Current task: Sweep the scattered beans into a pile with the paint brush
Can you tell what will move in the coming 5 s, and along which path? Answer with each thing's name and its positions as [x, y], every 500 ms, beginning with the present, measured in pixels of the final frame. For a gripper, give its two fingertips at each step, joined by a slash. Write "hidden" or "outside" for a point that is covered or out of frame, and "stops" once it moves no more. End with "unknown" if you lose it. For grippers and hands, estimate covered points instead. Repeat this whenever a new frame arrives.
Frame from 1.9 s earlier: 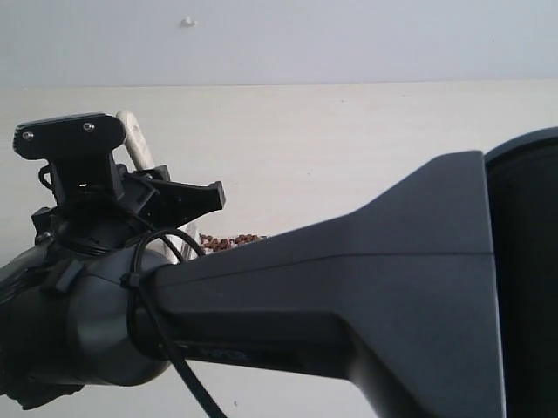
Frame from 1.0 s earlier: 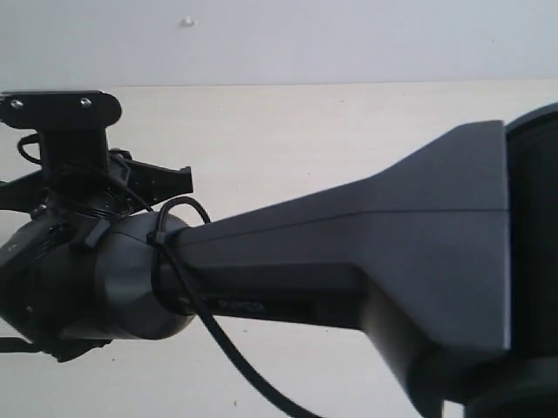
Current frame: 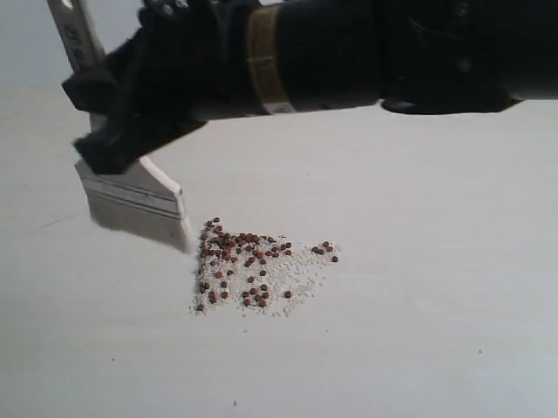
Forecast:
white paint brush: [120, 155] [178, 286] [189, 258] [196, 231] [225, 216] [265, 256] [270, 269] [255, 207] [252, 117] hidden hidden
brown beans and white grains: [255, 266] [255, 266] [255, 266] [255, 263] [255, 261] [255, 261] [255, 260] [253, 249] stops
robot's right gripper: [67, 91]/[79, 82] [139, 240]/[144, 233] [160, 225]/[166, 218] [185, 179]/[191, 174] [173, 194]/[175, 186] [235, 186]/[236, 180] [245, 245]/[245, 238] [227, 183]/[227, 176] [252, 38]/[261, 34] [338, 131]/[349, 128] [312, 180]/[323, 177]

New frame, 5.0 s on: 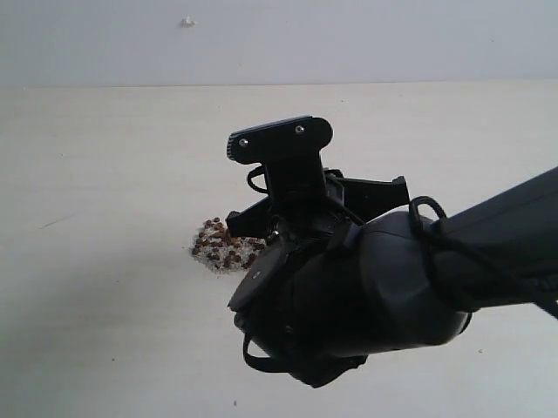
white paint brush: hidden hidden hidden hidden hidden hidden [332, 161] [353, 190] [371, 206] [366, 235] [350, 284]
brown beans and white grains: [251, 249] [243, 249] [237, 249] hidden hidden [229, 249] stops
robot's right gripper: [312, 180]/[323, 177] [284, 163]/[296, 162] [275, 164]/[287, 163] [243, 161]/[254, 160] [241, 153]/[253, 151] [246, 78]/[259, 73] [358, 115]/[368, 111] [350, 142]/[358, 141] [331, 140]/[338, 139] [339, 176]/[345, 179] [327, 230]/[332, 233]

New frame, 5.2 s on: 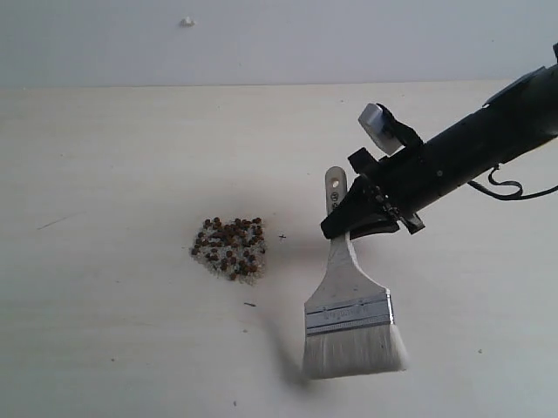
robot's right gripper: [324, 234]/[329, 238] [325, 234]/[331, 238] [325, 233]/[332, 238] [324, 226]/[341, 236] [382, 186]/[388, 187] [486, 127]/[486, 127] outside outside outside outside outside

